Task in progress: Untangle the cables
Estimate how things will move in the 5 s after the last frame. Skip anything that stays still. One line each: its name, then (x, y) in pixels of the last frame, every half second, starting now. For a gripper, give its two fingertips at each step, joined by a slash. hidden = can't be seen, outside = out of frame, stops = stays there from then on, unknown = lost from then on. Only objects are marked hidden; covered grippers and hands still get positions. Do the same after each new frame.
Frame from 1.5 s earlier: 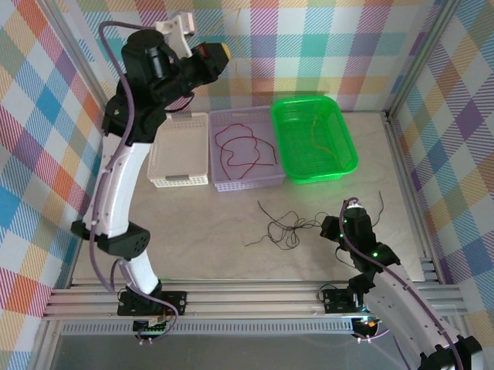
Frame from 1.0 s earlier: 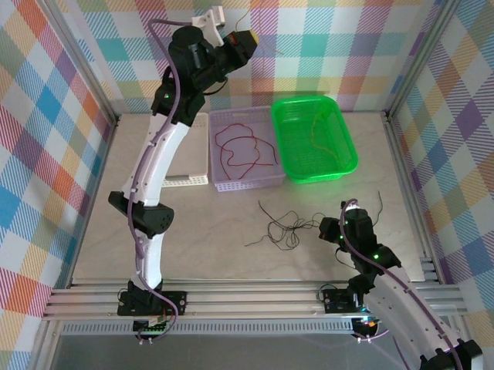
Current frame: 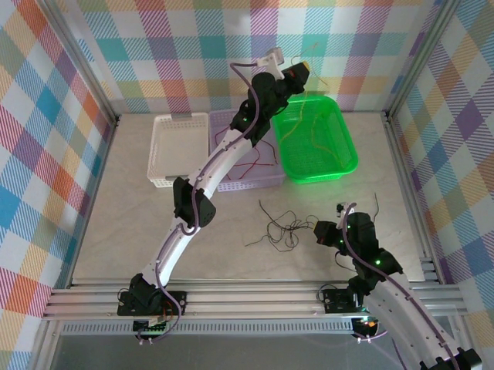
yellow cable: (303, 91) (318, 99) (332, 106) (336, 119) (336, 133) (328, 144) (320, 150) (314, 151) stops
short black cable: (319, 221) (319, 221) (319, 221) (319, 221) (319, 221) (320, 224) (324, 218) (328, 207) (314, 196) (306, 194) (304, 194)
black cable: (292, 228) (292, 228) (292, 228) (292, 228) (292, 228) (296, 228) (303, 221) (310, 210) (301, 198) (292, 196) (292, 198)
black cable: (282, 233) (282, 233) (282, 233) (282, 233) (282, 233) (280, 234) (286, 233) (298, 229) (292, 223) (282, 222) (282, 227)
robot's left gripper: (307, 63)/(307, 63) (315, 63)/(315, 63) (335, 48)/(335, 48) (331, 66)/(331, 66) (329, 102)/(329, 102) (318, 129)/(319, 129) (302, 140)/(311, 140) (288, 121)/(310, 120) (274, 172)/(291, 171) (278, 190)/(291, 198) (280, 198)/(285, 201)
robot's right gripper: (315, 224)/(315, 224) (315, 225)/(315, 225) (314, 225)/(315, 225) (314, 225)/(314, 225) (314, 226)/(314, 226) (319, 219)/(319, 219) (330, 212)/(331, 212) (332, 190)/(332, 190) (321, 169)/(321, 170) (310, 168)/(310, 169) (308, 170)/(308, 170)

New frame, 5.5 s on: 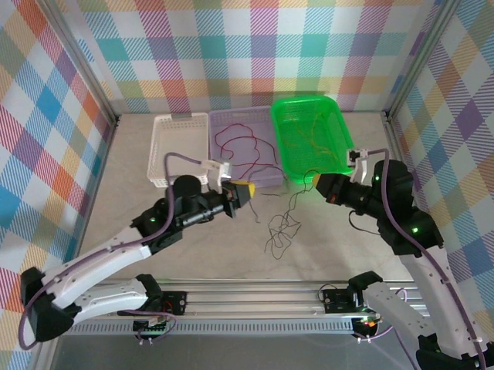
short black cable: (267, 185) (214, 153) (189, 135) (178, 130) (182, 137) (181, 142) (180, 146) (179, 149) (181, 149) (186, 145) (188, 144)
black cable: (294, 209) (303, 216) (300, 215) (300, 216) (299, 217) (298, 218) stops
black cable: (283, 236) (289, 228) stops
robot's left gripper: (253, 185)/(253, 185) (198, 159)/(198, 159) (174, 132)/(174, 132) (164, 120)/(164, 120) (172, 129)/(172, 129) (177, 145)/(177, 145) (174, 134)/(174, 134) (180, 166)/(180, 166) (174, 170)/(183, 162) (162, 152)/(179, 137) (160, 151)/(178, 135)
robot's right gripper: (315, 178)/(315, 178) (322, 195)/(323, 195) (319, 193)/(320, 193) (318, 195)/(318, 195) (317, 197)/(317, 197) (313, 200)/(313, 200) (310, 201)/(310, 201) (309, 203)/(309, 203) stops

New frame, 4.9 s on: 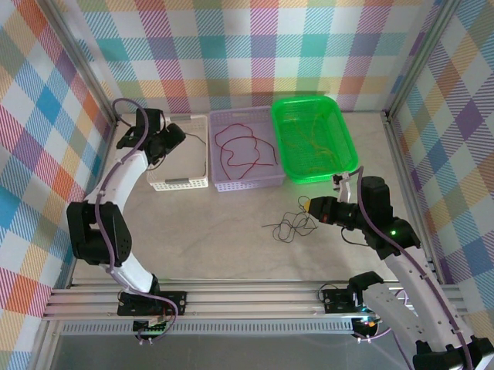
black cable: (296, 219) (290, 217) (283, 216) (283, 217) (282, 217) (272, 213) (268, 208) (263, 204) (259, 200) (249, 197) (218, 191)
black cable: (288, 229) (286, 232) (283, 235) (283, 235) (283, 235) (281, 236) (275, 234) (268, 232) (264, 228) (264, 221) (269, 219)
robot's left gripper: (159, 152)/(177, 136) (208, 164)/(227, 154) (262, 184)/(274, 187) (285, 201)/(291, 206) (289, 203)/(289, 203) (273, 192)/(273, 192) (260, 183)/(260, 183) (258, 180)/(258, 180) (253, 178)/(254, 178) (245, 175)/(245, 175) (204, 165)/(204, 165)
robot's right gripper: (306, 204)/(306, 204) (301, 197)/(301, 197) (294, 195)/(294, 195) (290, 198)/(291, 198) (289, 198)/(289, 198) (295, 199)/(298, 199) (287, 226)/(293, 226) (280, 225)/(288, 223) (271, 224)/(278, 222) (272, 218)/(273, 218) (302, 219)/(303, 219)

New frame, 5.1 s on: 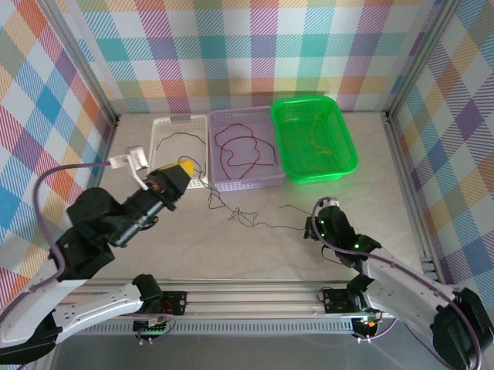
black cable: (208, 188) (185, 187) (174, 181) (162, 175) (163, 170) (200, 168) (181, 162) (167, 154) (171, 143) (179, 134) (185, 143)
black cable: (271, 219) (289, 210) (299, 205) (309, 201) (328, 199) (371, 206) (383, 220) (387, 227) (373, 224) (366, 214) (334, 206)
robot's left gripper: (194, 162)/(194, 162) (154, 155)/(154, 155) (117, 151)/(117, 151) (88, 148)/(88, 148) (101, 147)/(101, 147) (122, 145)/(122, 145) (130, 137)/(130, 137) (143, 128)/(143, 128) (152, 109)/(152, 109) (156, 89)/(156, 89) (165, 110)/(166, 110)
robot's right gripper: (308, 220)/(309, 220) (356, 201)/(356, 201) (391, 188)/(392, 188) (404, 191)/(404, 191) (415, 195)/(416, 195) (462, 204)/(462, 205) (435, 205)/(435, 205) (389, 199)/(389, 199) (371, 187)/(371, 187) (360, 177)/(360, 176) (349, 170)/(349, 169)

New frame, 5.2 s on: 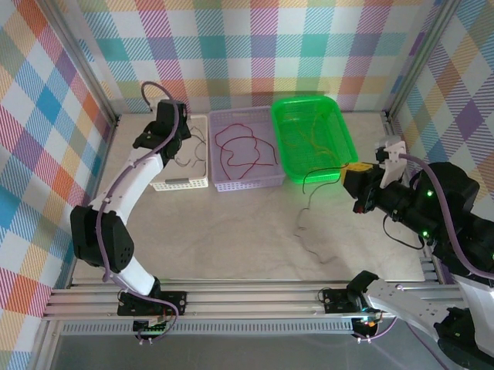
black cable: (189, 149) (182, 158) (178, 163) (175, 166) stops
black cable: (313, 203) (303, 200) (299, 198) (284, 201) (276, 199) (272, 195) (271, 195) (257, 191) (239, 186) (221, 180) (201, 148)
robot's left gripper: (170, 125)/(170, 125) (166, 149)/(166, 149) (162, 159)/(165, 158) (161, 156)/(175, 147) (217, 170)/(230, 162) (252, 200)/(261, 204) (264, 223)/(274, 234) (269, 229)/(271, 230) (255, 215)/(255, 215) (214, 167)/(214, 167) (183, 122)/(184, 122)
robot's right gripper: (341, 166)/(341, 166) (324, 164)/(325, 164) (315, 164)/(316, 164) (304, 162)/(304, 162) (292, 156)/(292, 156) (288, 154)/(288, 154) (286, 157)/(286, 157) (283, 158)/(283, 158) (289, 174)/(290, 174) (293, 194)/(306, 193) (286, 201)/(309, 198)

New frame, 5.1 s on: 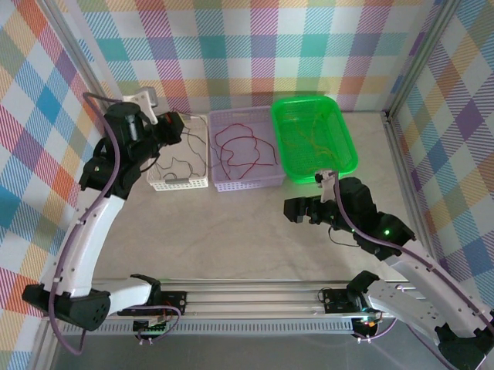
black cable: (198, 142) (174, 137) (176, 141) (178, 146) (179, 153) (181, 159) stops
robot's left gripper: (178, 117)/(178, 117) (175, 93)/(175, 93) (169, 100)/(170, 100) (172, 122)/(172, 122) (176, 136)/(176, 136) (181, 151)/(181, 151) (183, 157)/(183, 157) (184, 160)/(184, 160) (183, 160)/(185, 159) (178, 164)/(190, 156) (170, 150)/(191, 136)
robot's right gripper: (285, 202)/(309, 199) (282, 207)/(305, 202) (275, 211)/(297, 206) (276, 213)/(297, 209) (277, 214)/(298, 210) (278, 217)/(299, 213) (279, 218)/(300, 214) (280, 220)/(301, 216) (280, 220)/(301, 216) (281, 221)/(302, 217) (283, 221)/(305, 216)

